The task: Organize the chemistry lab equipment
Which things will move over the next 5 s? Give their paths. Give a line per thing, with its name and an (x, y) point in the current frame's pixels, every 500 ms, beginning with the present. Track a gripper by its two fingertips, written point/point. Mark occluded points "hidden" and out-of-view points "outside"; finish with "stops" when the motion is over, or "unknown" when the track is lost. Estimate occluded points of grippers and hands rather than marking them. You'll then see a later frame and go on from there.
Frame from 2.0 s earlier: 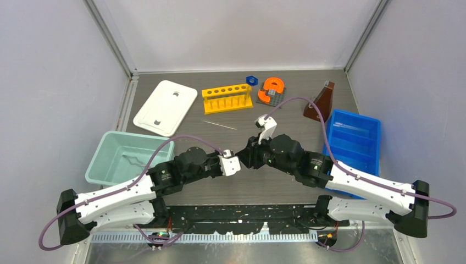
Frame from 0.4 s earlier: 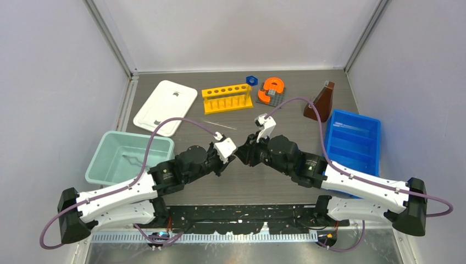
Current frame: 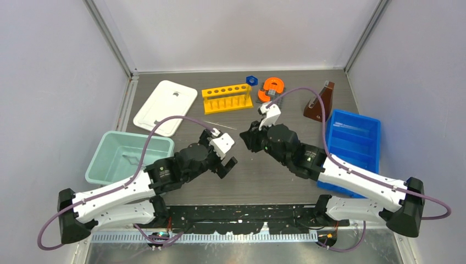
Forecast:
robot's left gripper: (218, 141)/(234, 160) (184, 125)/(207, 139) (178, 134)/(199, 149) stops
robot's right gripper: (242, 133)/(245, 132) (246, 105)/(250, 104) (235, 93)/(238, 92) stops

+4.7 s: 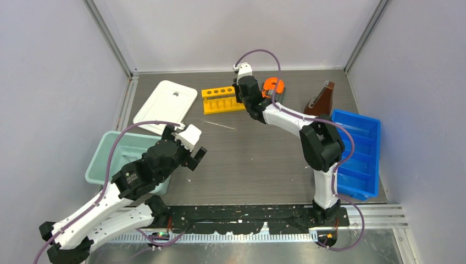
robot's left gripper: (180, 134)/(201, 150) (180, 135)/(201, 150) (180, 135)/(201, 150) (177, 133)/(198, 148) (170, 132)/(193, 144) (170, 132)/(193, 144) (174, 133)/(196, 143) (186, 141)/(204, 147) (201, 144)/(217, 146) (217, 136)/(229, 137) (223, 133)/(230, 134)
robot's right gripper: (238, 90)/(240, 90) (237, 92)/(240, 91) (235, 97)/(242, 95) (224, 109)/(231, 105) (221, 129)/(229, 122) (223, 130)/(229, 125) (228, 133)/(230, 130) (231, 146)/(234, 144) (228, 144)/(232, 142) stops

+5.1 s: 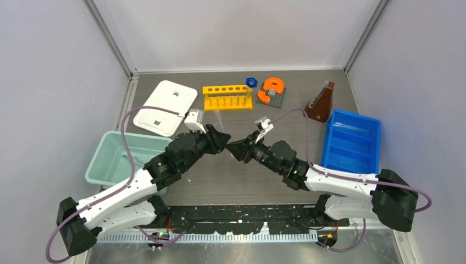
clear glass test tube: (223, 130) (219, 129) (218, 133) (219, 141) (219, 142) (219, 142) (224, 134) (243, 107) (246, 85) stops
robot's left gripper: (223, 134)/(229, 134) (224, 135)/(228, 136) (219, 138)/(223, 140) (220, 143)/(223, 146) (220, 144)/(224, 147) (221, 144)/(224, 147) (214, 140)/(227, 151) (198, 135)/(217, 152) (195, 140)/(213, 158) stops
robot's right gripper: (226, 145)/(229, 143) (224, 147)/(228, 144) (231, 137)/(241, 133) (227, 124)/(238, 121) (224, 129)/(232, 128) (224, 126)/(228, 126) (228, 120)/(232, 120) (246, 91)/(251, 90) (244, 65)/(249, 63) (241, 56)/(246, 54) (241, 59)/(245, 57)

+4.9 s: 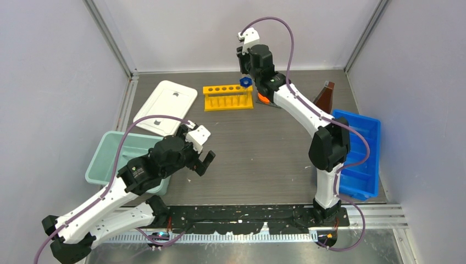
robot's left gripper: (195, 140)/(213, 158) (195, 140)/(213, 158) (195, 141)/(213, 158) (195, 141)/(213, 158) (195, 141)/(213, 158) (195, 141)/(213, 158) (195, 141)/(213, 158) (195, 141)/(213, 158) (187, 135)/(207, 150) (175, 110)/(196, 118) (171, 109)/(184, 113)
robot's right gripper: (241, 58)/(245, 57) (241, 64)/(245, 63) (243, 65)/(247, 64) (242, 69)/(246, 68) (242, 73)/(246, 72) (242, 73)/(246, 72) (240, 73)/(247, 72) (237, 74)/(253, 70) (255, 94)/(275, 94) (269, 130)/(288, 130) (272, 133)/(290, 134)

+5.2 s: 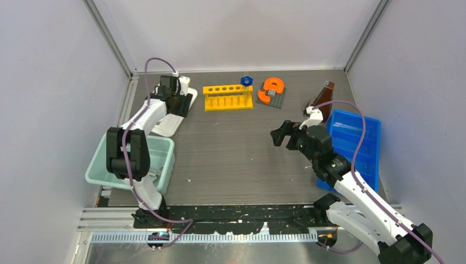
white plastic lid: (165, 108) (165, 108) (165, 108) (164, 106) (156, 93) (172, 92) (201, 117) (221, 147) (227, 155) (228, 157) (229, 159)
robot's left gripper: (174, 110)/(186, 113) (180, 116)/(189, 119) (181, 119)/(187, 121) (181, 119)/(182, 120) (171, 102)/(171, 102) (174, 93)/(174, 93) (203, 132)/(204, 133) (215, 164)/(215, 165) (217, 171)/(217, 171) (217, 171)/(217, 172) (214, 165)/(214, 167)
robot's right gripper: (272, 132)/(291, 133) (273, 131)/(292, 132) (274, 131)/(293, 132) (275, 131)/(294, 132) (276, 130)/(295, 132) (274, 119)/(292, 120) (267, 125)/(283, 108) (262, 143)/(269, 121) (259, 150)/(260, 127) (257, 145)/(257, 124) (257, 147)/(257, 142)

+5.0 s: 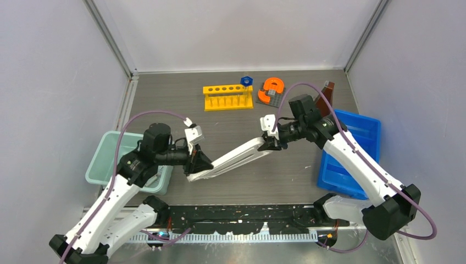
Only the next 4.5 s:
white plastic lid: (229, 159) (234, 146) (222, 136) (199, 130) (175, 123) (152, 126) (131, 145) (126, 154) (127, 160) (127, 161)
robot's left gripper: (213, 164)/(214, 166) (193, 135)/(209, 152) (174, 113)/(198, 123) (168, 106)/(193, 114) (161, 95)/(189, 103) (154, 99)/(183, 108) (150, 104)/(178, 113) (153, 111)/(180, 116) (147, 112)/(174, 113) (140, 120)/(165, 115)
robot's right gripper: (258, 147)/(257, 143) (255, 149)/(255, 144) (250, 132)/(251, 129) (250, 101)/(252, 101) (206, 102)/(208, 103) (162, 122)/(164, 124) (148, 139)/(150, 141) (152, 145)/(154, 146) (153, 151)/(155, 153) (155, 154)/(157, 155)

